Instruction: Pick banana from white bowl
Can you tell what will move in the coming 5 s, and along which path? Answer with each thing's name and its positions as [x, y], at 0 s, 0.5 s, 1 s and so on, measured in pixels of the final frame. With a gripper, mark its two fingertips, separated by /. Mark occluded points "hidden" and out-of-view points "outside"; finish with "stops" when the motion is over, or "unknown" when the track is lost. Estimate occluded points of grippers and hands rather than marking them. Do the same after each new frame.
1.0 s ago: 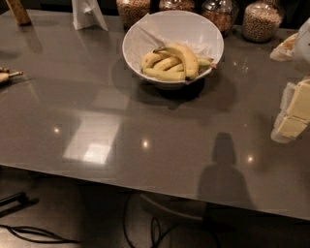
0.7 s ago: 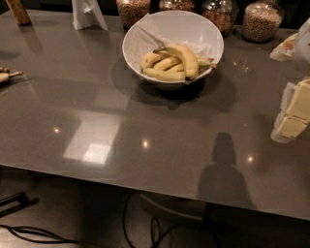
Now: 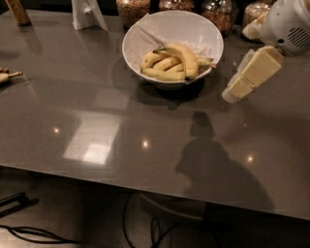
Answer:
robot gripper with cream fingers: [227, 99]/[244, 32] [213, 86]/[234, 27] [204, 78]/[234, 20] [186, 57]/[222, 13] [176, 44]/[212, 9] [171, 39]/[205, 10] [166, 41]/[201, 15] [161, 44]/[198, 21] [160, 50]/[197, 31] [169, 56]/[197, 42] [171, 61]/[196, 47]

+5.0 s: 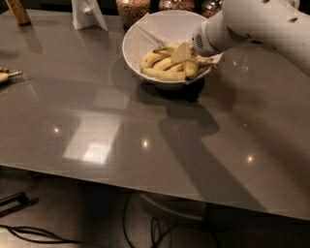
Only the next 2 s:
curved yellow banana: [184, 57] [184, 57] [185, 57] [190, 51] [193, 47]
robot gripper with cream fingers: [171, 61]/[196, 47] [175, 60]/[195, 49] [179, 60]/[193, 50] [183, 54]/[197, 45] [187, 51]/[201, 41]

